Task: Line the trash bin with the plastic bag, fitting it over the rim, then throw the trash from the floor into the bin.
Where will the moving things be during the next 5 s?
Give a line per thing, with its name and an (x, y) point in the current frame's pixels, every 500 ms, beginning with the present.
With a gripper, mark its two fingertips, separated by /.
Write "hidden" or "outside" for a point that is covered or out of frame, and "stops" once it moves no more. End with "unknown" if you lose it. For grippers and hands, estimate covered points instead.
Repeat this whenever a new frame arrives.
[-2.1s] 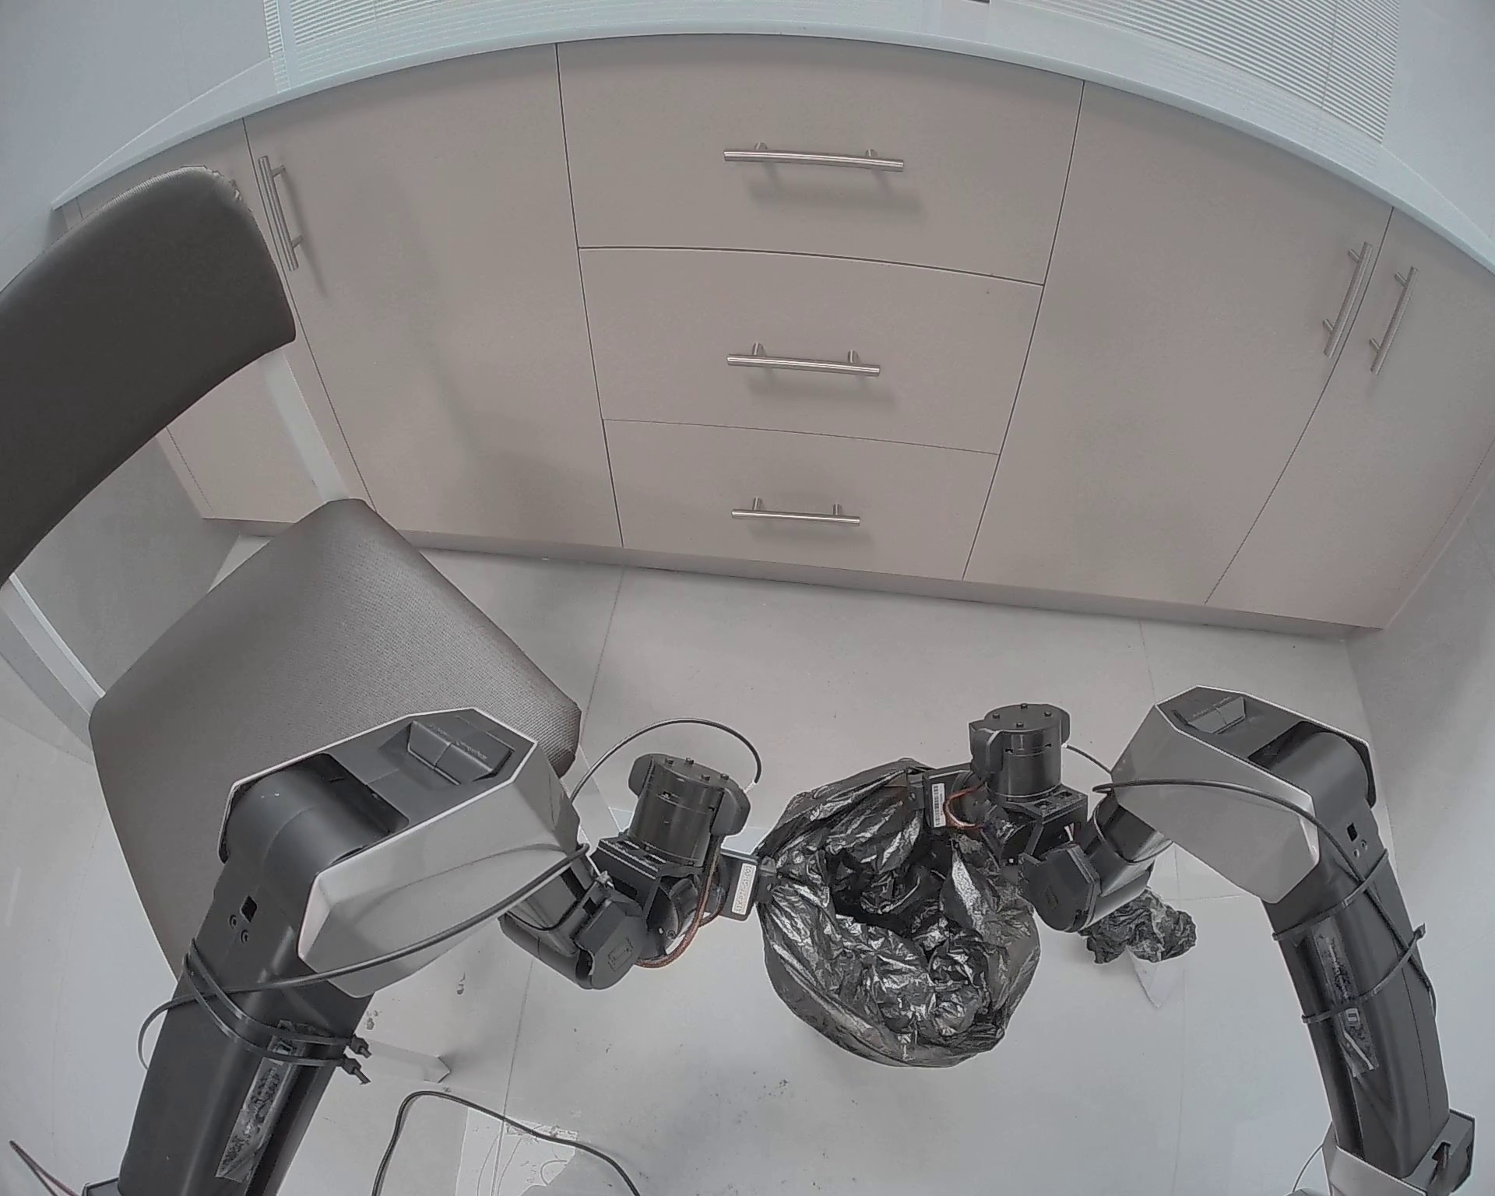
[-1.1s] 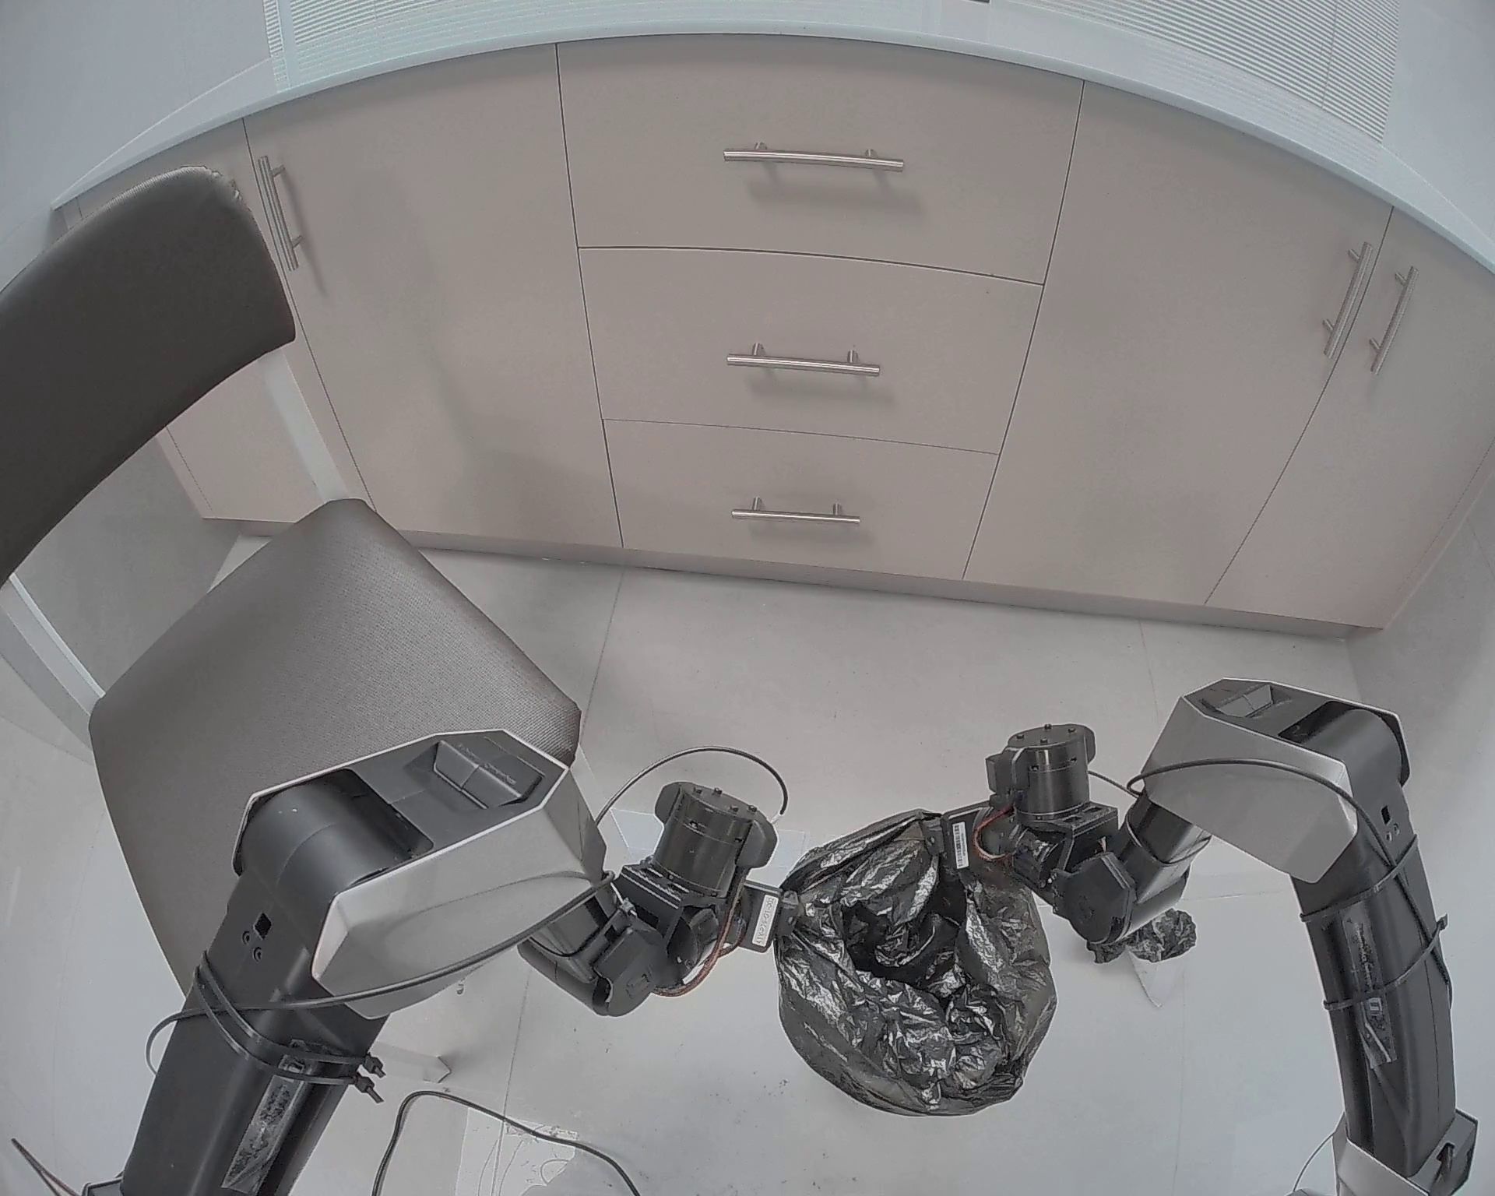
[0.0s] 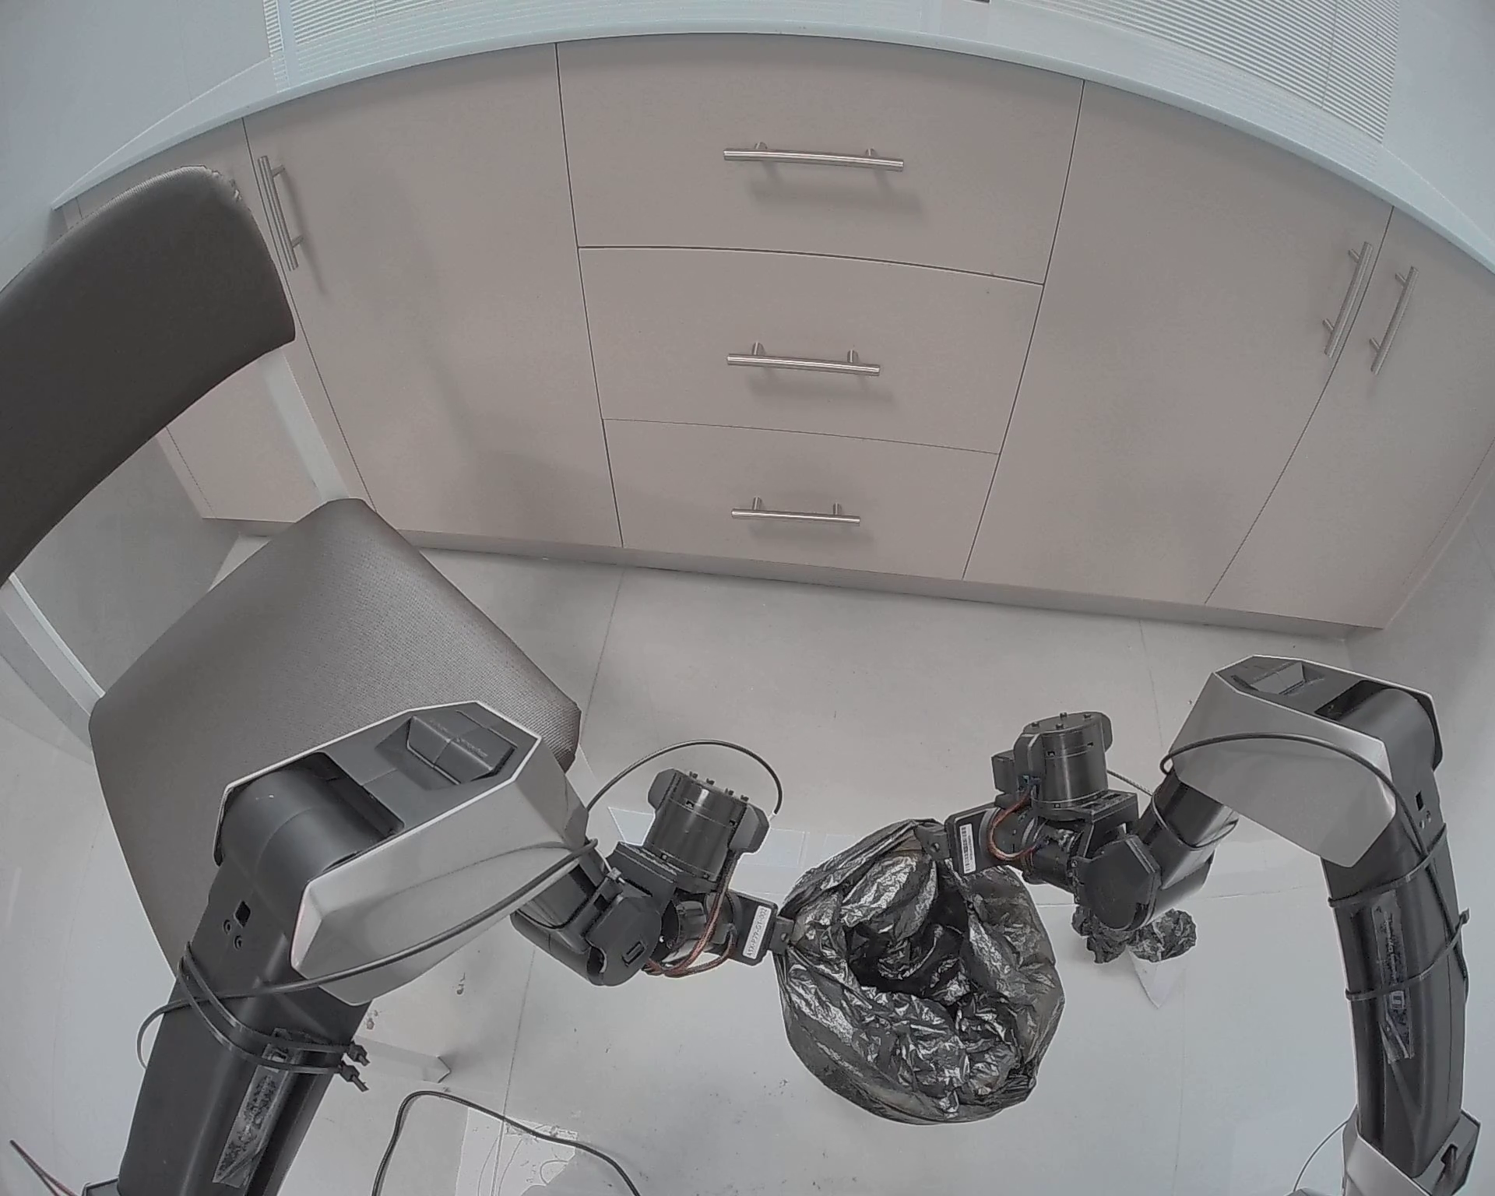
robot's left gripper: (685, 892)/(786, 924) (692, 894)/(794, 926) (695, 895)/(797, 927) (706, 905)/(811, 937) (705, 914)/(815, 950) (731, 960)/(842, 1001) (711, 958)/(819, 1002) (696, 967)/(801, 1017) (675, 973)/(779, 1025) (689, 968)/(799, 1011) (717, 974)/(838, 1008)
robot's right gripper: (921, 822)/(1009, 794) (910, 808)/(999, 781) (918, 817)/(1006, 793) (915, 820)/(1008, 802) (908, 792)/(997, 790) (912, 840)/(999, 838) (912, 841)/(999, 841) (912, 840)/(999, 840) (913, 841)/(999, 841) (914, 852)/(1000, 851) (948, 891)/(1040, 881)

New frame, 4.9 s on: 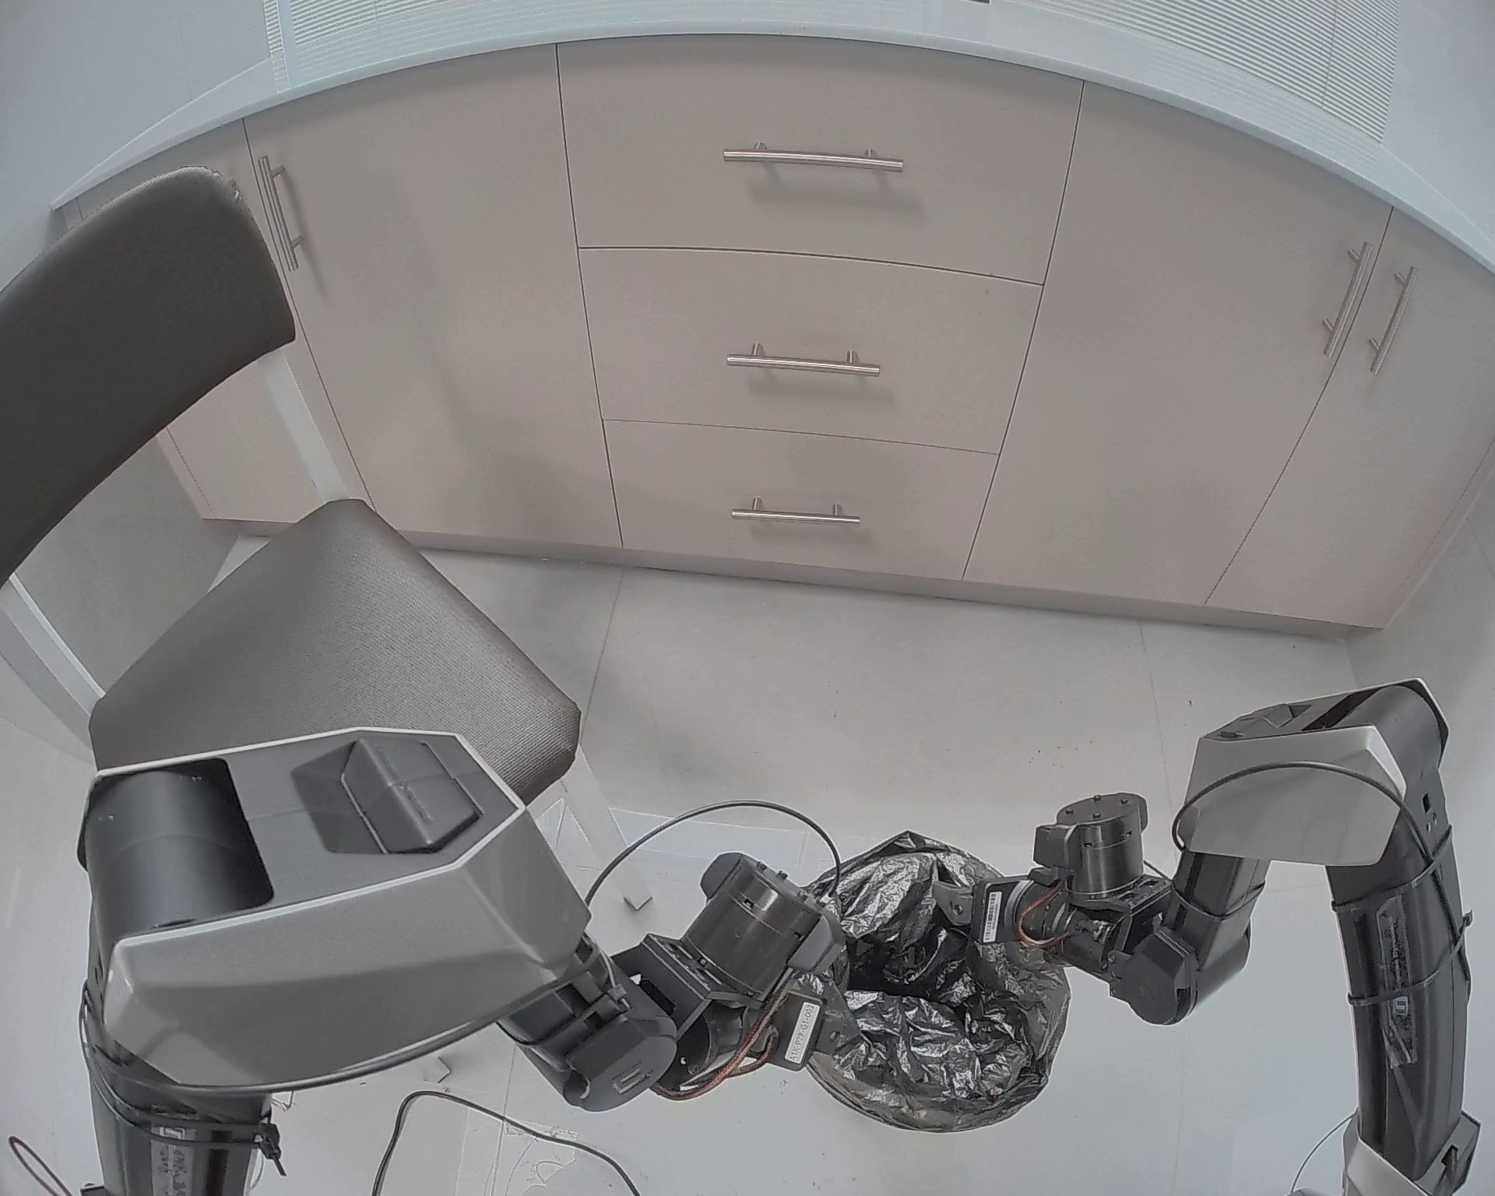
robot's left gripper: (712, 979)/(832, 1015) (729, 955)/(851, 987) (725, 950)/(846, 980) (726, 953)/(844, 982) (746, 930)/(865, 953) (742, 924)/(857, 950) (733, 924)/(844, 954) (707, 919)/(815, 950) (723, 907)/(837, 934) (797, 862)/(934, 889) (689, 619)/(883, 634)
robot's right gripper: (939, 883)/(1030, 873) (966, 907)/(1059, 896) (990, 902)/(1085, 895) (999, 894)/(1092, 897) (959, 938)/(1044, 936) stops

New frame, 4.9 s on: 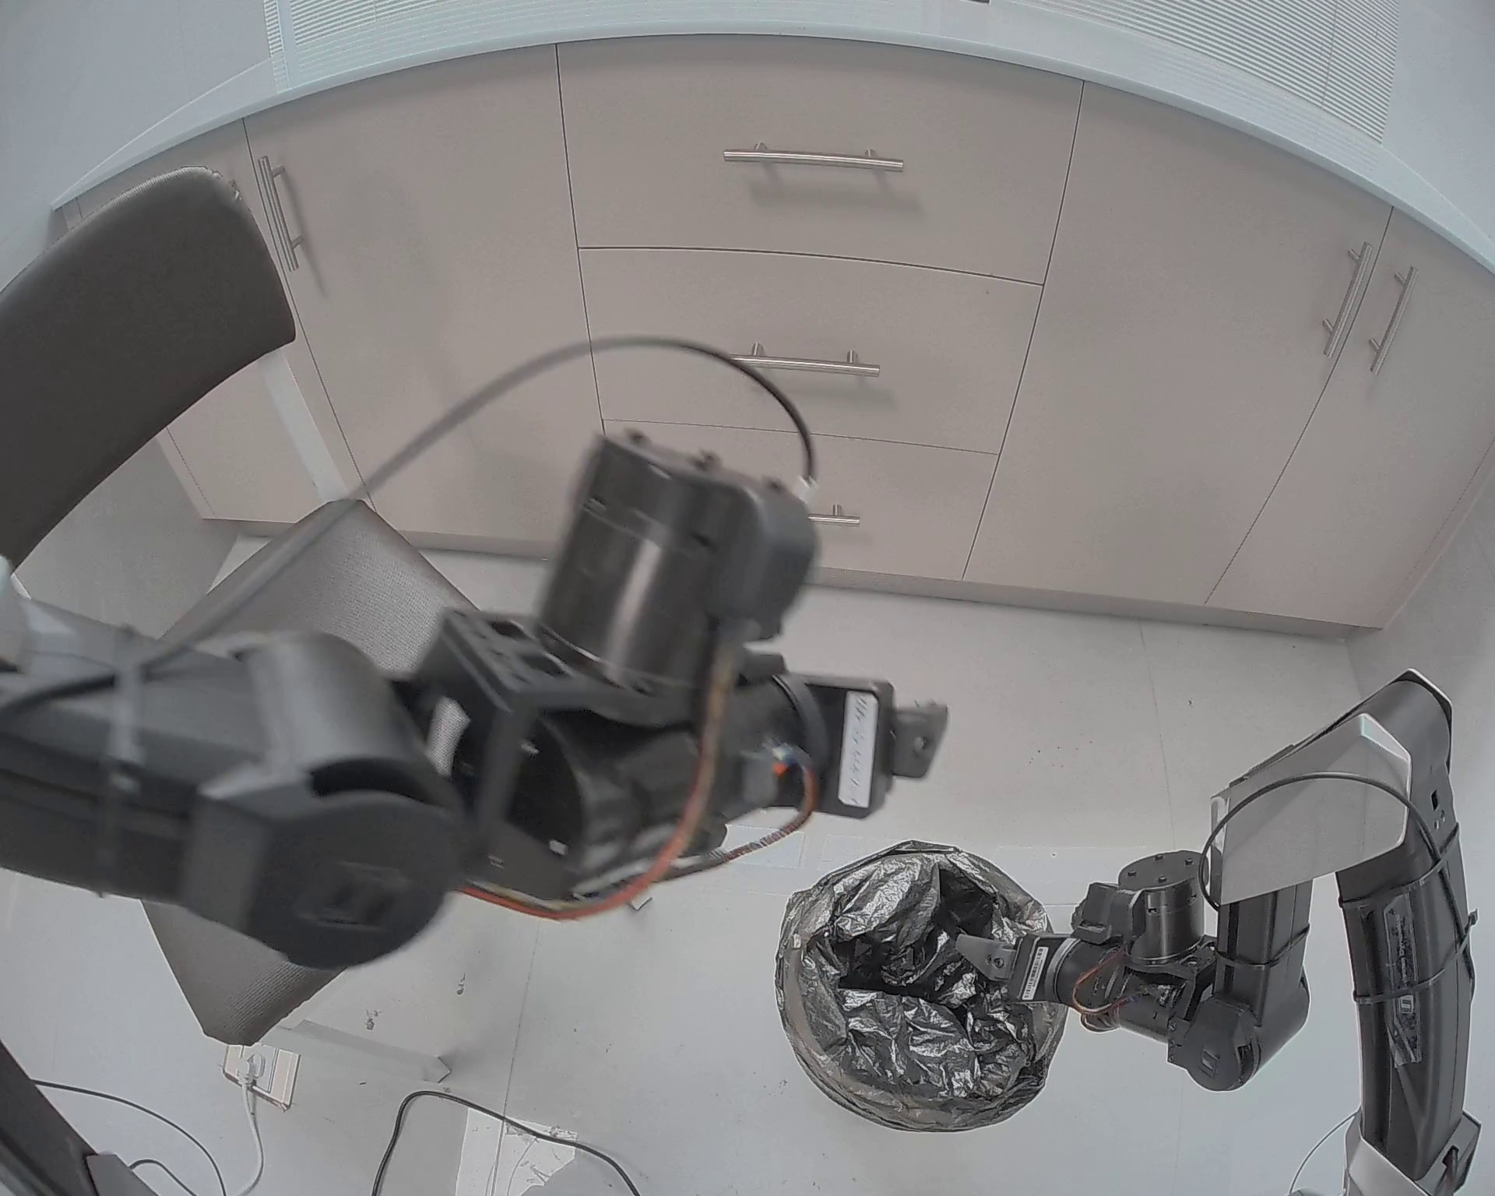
robot's left gripper: (752, 692)/(932, 711) (200, 428)/(345, 402) outside outside outside/(19, 969) (33, 994)/(135, 1030) (66, 1001)/(173, 1058) stops
robot's right gripper: (965, 940)/(1049, 942) (967, 941)/(1051, 944) (970, 944)/(1056, 946) (970, 947)/(1056, 949) (969, 949)/(1056, 950) (969, 949)/(1055, 950) (972, 910)/(1062, 910) (1003, 743)/(1105, 722) (1051, 514)/(1150, 515) (1100, 501)/(1185, 508) (1090, 701)/(1166, 688)

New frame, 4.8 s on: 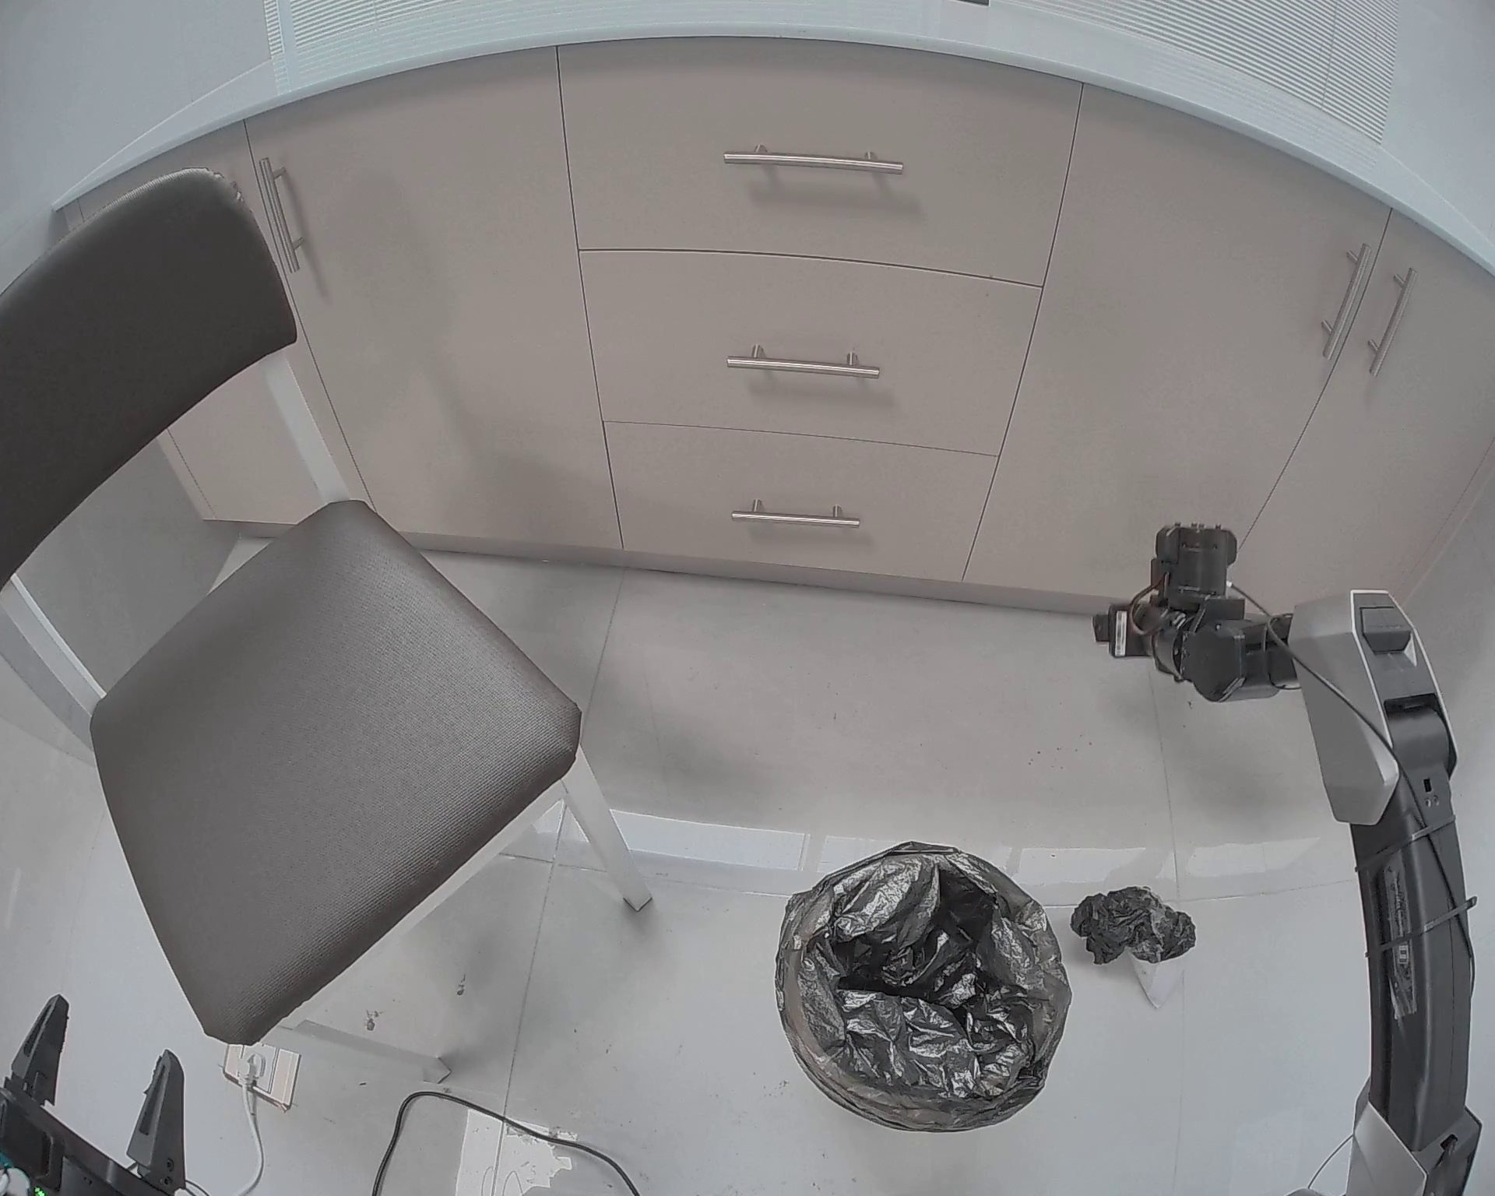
robot's right gripper: (1100, 619)/(1179, 617) (1079, 870)/(1149, 840) (1081, 941)/(1148, 905) (1088, 943)/(1154, 908) (1114, 926)/(1120, 924) (1111, 922)/(1117, 920) (1076, 943)/(1141, 902) (1082, 945)/(1143, 898) (1101, 935)/(1143, 904) (1121, 919)/(1123, 917) (1122, 930)/(1125, 928)

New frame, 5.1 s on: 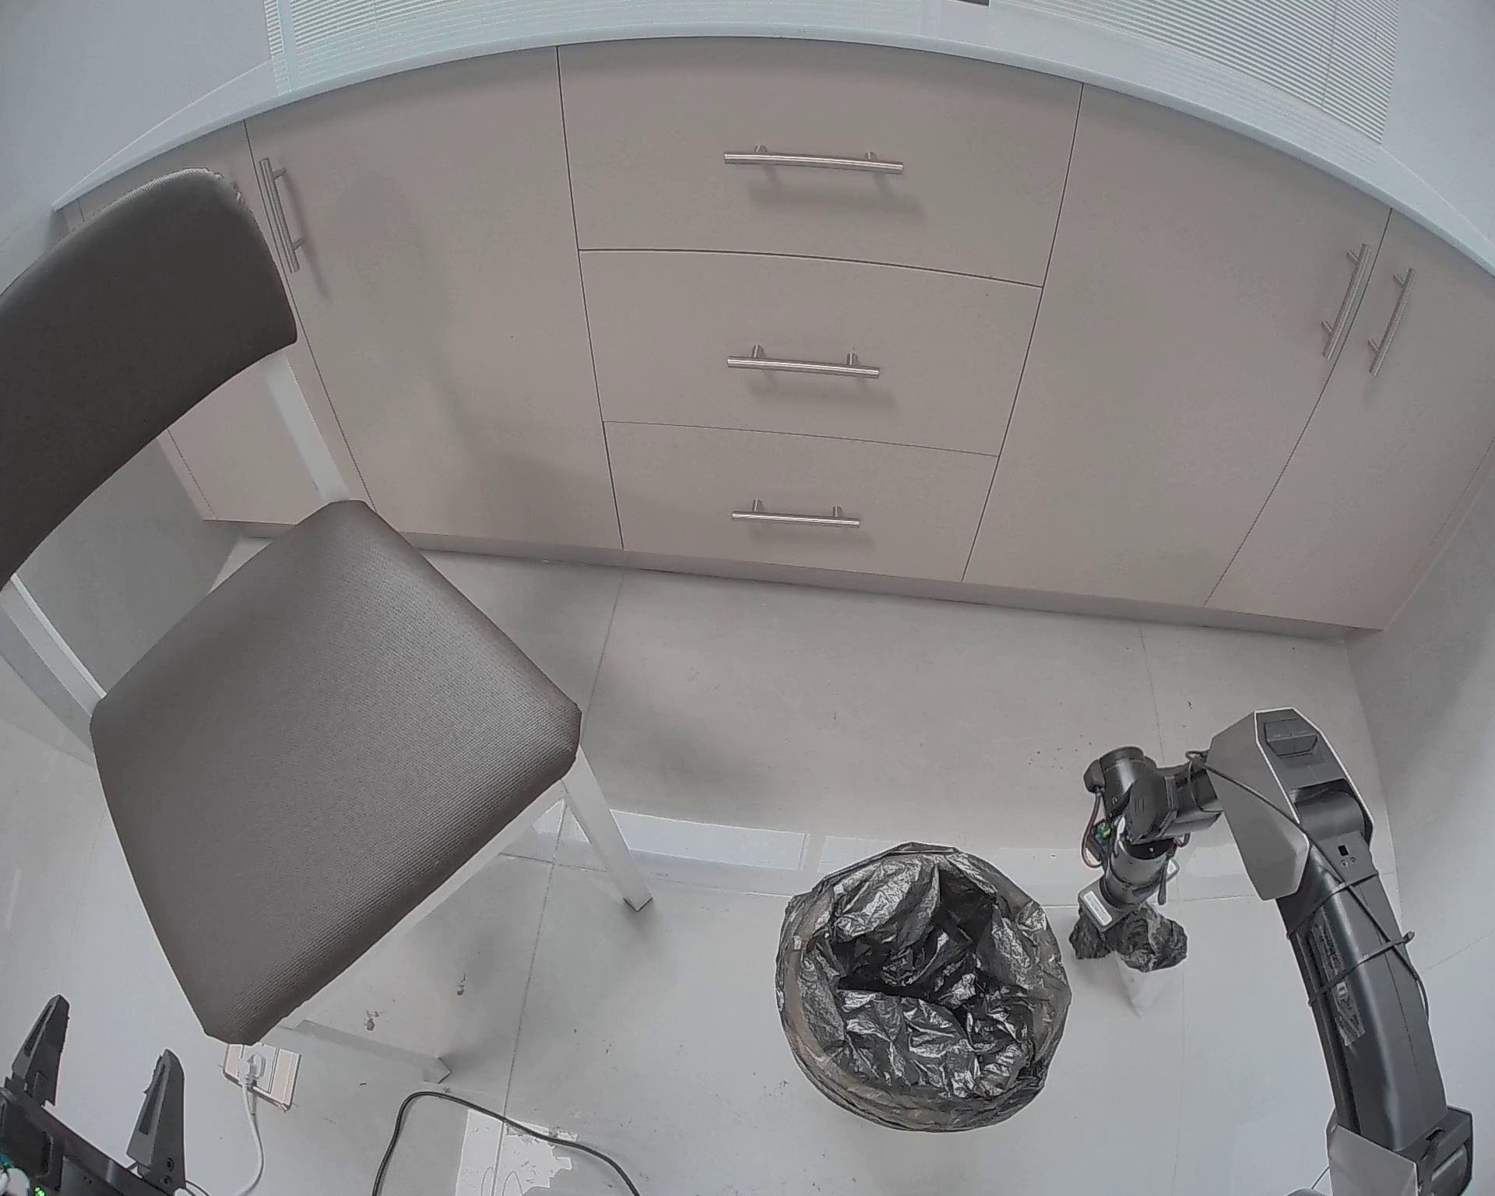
crumpled black and white trash: (1126, 939) (1103, 899) (1093, 883) (1093, 883) (1093, 883) (1093, 883) (1093, 883) (1090, 883) (1087, 897) (1090, 899) (1093, 848)
robot's right gripper: (1121, 908)/(1124, 905) (1139, 822)/(1142, 820) (1132, 834)/(1150, 820) (1090, 894)/(1154, 847) (1070, 922)/(1134, 877) (1066, 892)/(1129, 846) (1069, 892)/(1130, 845) (1096, 870)/(1118, 854) (1095, 864)/(1099, 861) (1094, 899)/(1098, 896) (1104, 824)/(1107, 821)

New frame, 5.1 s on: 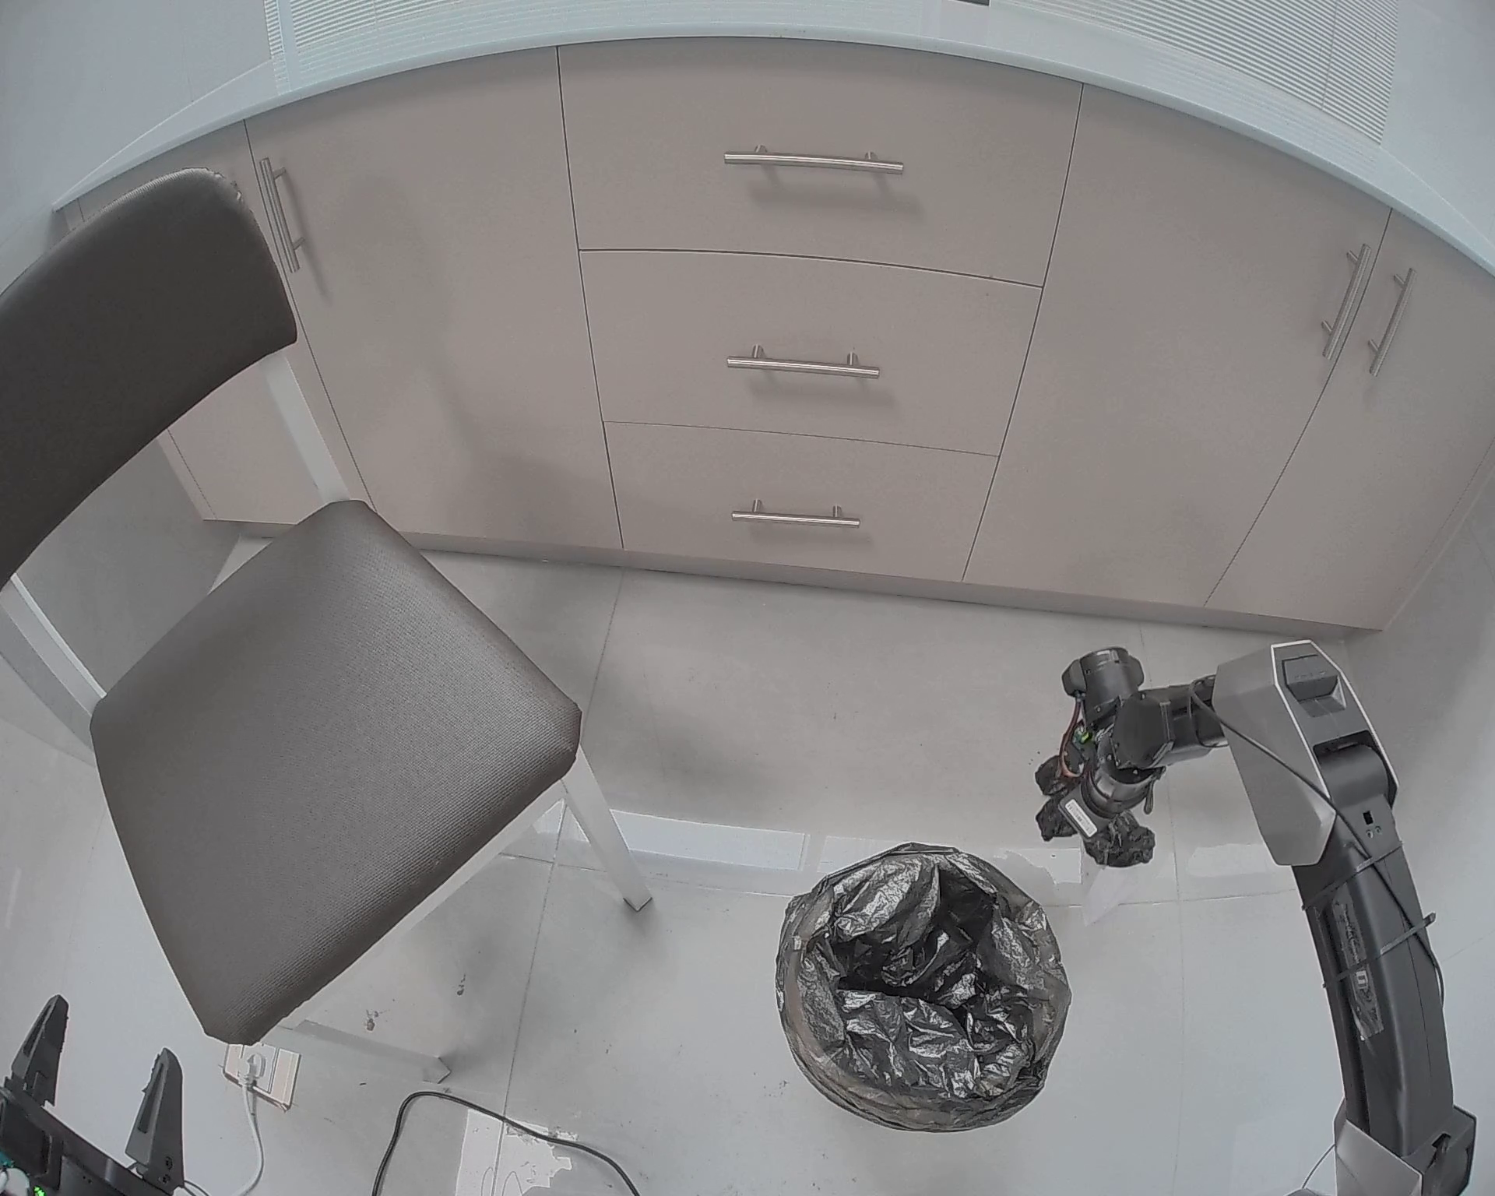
crumpled black and white trash: (1093, 827) (1107, 750) (1126, 734) (1100, 769) (1034, 854) (950, 931) (925, 951) stops
robot's right gripper: (1104, 803)/(1108, 800) (1118, 724)/(1122, 720) (1134, 697)/(1138, 693) (1119, 727)/(1124, 721) (1040, 813)/(1046, 807) (949, 890)/(954, 885) (926, 916)/(931, 911) (899, 944)/(956, 885) (880, 955)/(970, 868) (909, 898)/(914, 894) (904, 909)/(908, 906)

